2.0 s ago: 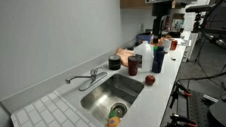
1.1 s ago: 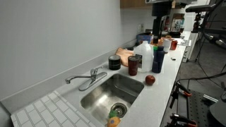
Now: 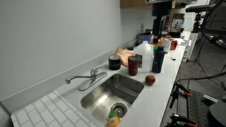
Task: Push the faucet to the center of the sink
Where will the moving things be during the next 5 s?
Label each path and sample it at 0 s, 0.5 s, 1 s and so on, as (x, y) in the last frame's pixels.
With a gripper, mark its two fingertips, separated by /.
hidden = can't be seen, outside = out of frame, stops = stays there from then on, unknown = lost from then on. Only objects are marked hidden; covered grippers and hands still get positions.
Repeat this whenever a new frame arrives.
gripper: (158, 39)/(155, 43) (158, 39)/(155, 43) (157, 38)/(154, 43) (129, 34)/(124, 38) (102, 40)/(95, 44) (95, 44)/(87, 48) (90, 48)/(82, 53) (71, 60)/(59, 66) (69, 65)/(58, 70) (72, 73)/(60, 78) (69, 79)/(56, 84)

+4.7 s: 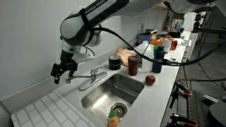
chrome faucet spout: (79, 78) (79, 78) (86, 78) (92, 78) (99, 77) (104, 75) stops
gripper: (70, 78)/(57, 83) (69, 79)/(56, 83) (75, 81)/(62, 83) (86, 82)/(74, 85) (96, 80)/(86, 83) (103, 77)/(94, 79) (107, 75)/(98, 78) (108, 75)/(99, 77) (109, 67)/(100, 68) (111, 58)/(102, 57) (116, 52)/(108, 53)

